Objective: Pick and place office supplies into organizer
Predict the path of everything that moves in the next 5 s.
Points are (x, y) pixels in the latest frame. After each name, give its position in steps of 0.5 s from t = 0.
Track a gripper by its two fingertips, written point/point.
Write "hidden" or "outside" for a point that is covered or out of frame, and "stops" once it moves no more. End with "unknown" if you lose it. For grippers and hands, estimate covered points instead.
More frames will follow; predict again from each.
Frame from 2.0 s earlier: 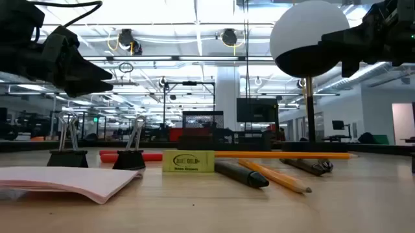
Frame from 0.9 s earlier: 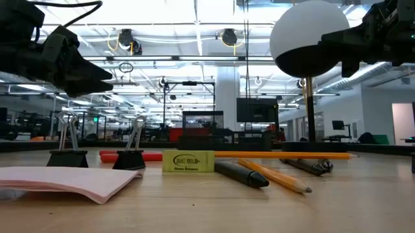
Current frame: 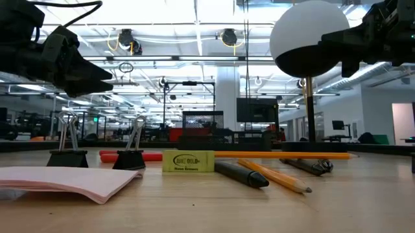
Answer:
robot's right gripper: (323, 37)/(320, 42) (323, 37)/(320, 42) (323, 37)/(320, 42) (323, 37)/(320, 42) (330, 9)/(326, 16) (324, 21)/(321, 28) (319, 39)/(315, 45) outside outside (381, 48)/(380, 52) (366, 8)/(366, 8)

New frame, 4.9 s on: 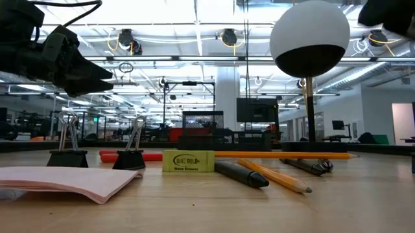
black binder clip: (414, 162) (414, 162) (414, 162) (414, 162) (414, 162) (414, 162) (414, 162) (375, 156) (327, 148) (279, 140) (234, 118)
yellow pencil: (270, 155) (270, 155) (270, 155) (270, 155) (270, 155) (270, 155) (270, 155) (249, 155) (223, 155) (198, 155) (198, 155)
robot's right gripper: (361, 13)/(361, 13) outside outside outside outside outside outside outside (347, 121)/(348, 121) (279, 119)/(279, 119) (243, 98)/(243, 98)

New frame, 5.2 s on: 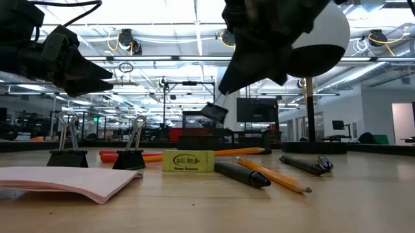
black binder clip: (216, 109) (208, 107) (202, 108) (199, 121) (199, 123) (194, 129) (188, 136) stops
robot's right gripper: (220, 88)/(220, 89) (212, 96)/(212, 96) (207, 92)/(207, 92) (203, 110)/(203, 110) (204, 110)/(204, 110) (203, 110)/(206, 110) (187, 110)/(189, 112) (196, 107)/(196, 112) (221, 130)/(219, 130) (225, 159)/(221, 155) (223, 157)/(222, 156)

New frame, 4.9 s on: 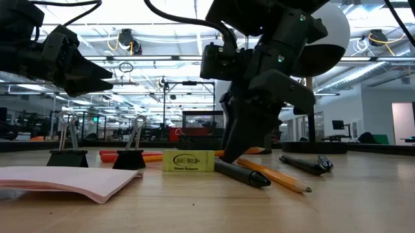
yellow pencil: (198, 155) (189, 146) (180, 137) (168, 116) (158, 96) (152, 79) (148, 68) (148, 68) (148, 68) (148, 69) (144, 70)
robot's left gripper: (114, 87)/(113, 77) (114, 87)/(113, 77) (116, 79)/(115, 67) (117, 71)/(115, 55) (116, 61)/(104, 34) (116, 63)/(107, 36) (123, 68)/(117, 43) (132, 63)/(127, 38) (136, 62)/(133, 46) (135, 54)/(134, 49) (135, 52)/(134, 48)
robot's right gripper: (223, 157)/(221, 156) (219, 155)/(219, 154) (204, 141)/(205, 141) (172, 113)/(173, 113) (168, 100)/(169, 100) (159, 78)/(160, 78) (157, 77)/(159, 77) (157, 77)/(158, 77) (156, 77)/(157, 77) (154, 76)/(156, 77) (148, 75)/(153, 77)

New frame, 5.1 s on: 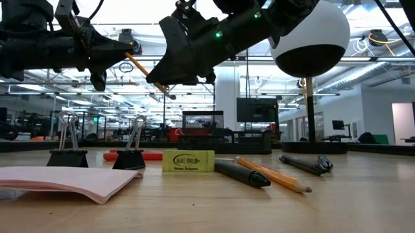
yellow pencil: (143, 71) (145, 71) (161, 51) (177, 63) (191, 75) (193, 89) (195, 103) (191, 115) stops
robot's left gripper: (135, 51)/(134, 49) (135, 50)/(134, 49) (148, 29)/(148, 27) (175, 38)/(175, 37) (181, 53)/(181, 52) (183, 72)/(183, 72) (198, 84)/(199, 83) (201, 94)/(201, 94) (198, 84)/(201, 81) (189, 77)/(194, 65) (195, 61)/(197, 46)
robot's right gripper: (148, 76)/(154, 79) (164, 70)/(172, 75) (175, 45)/(181, 55) (188, 23)/(195, 35) (188, 19)/(195, 32) (186, 21)/(193, 33) (189, 41)/(196, 51) (188, 45)/(195, 55) (199, 66)/(205, 73) (224, 77)/(226, 83) (261, 75)/(261, 85)

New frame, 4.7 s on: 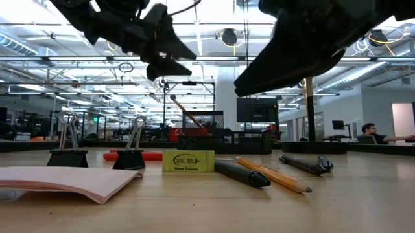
robot's left gripper: (192, 72)/(196, 57) (196, 57)/(198, 43) (197, 49)/(198, 33) (189, 53)/(186, 38) (175, 54)/(174, 32) (166, 44)/(169, 28) (159, 36)/(162, 20) (147, 19)/(149, 2) outside outside outside
robot's right gripper: (236, 82)/(237, 89) (279, 86)/(278, 95) (306, 120)/(300, 122) (297, 105)/(292, 109) (295, 102)/(291, 108) (284, 62)/(273, 72) (241, 76)/(232, 80) (180, 81)/(176, 83) (163, 77)/(157, 80) (150, 109)/(145, 107) (134, 116)/(131, 113)

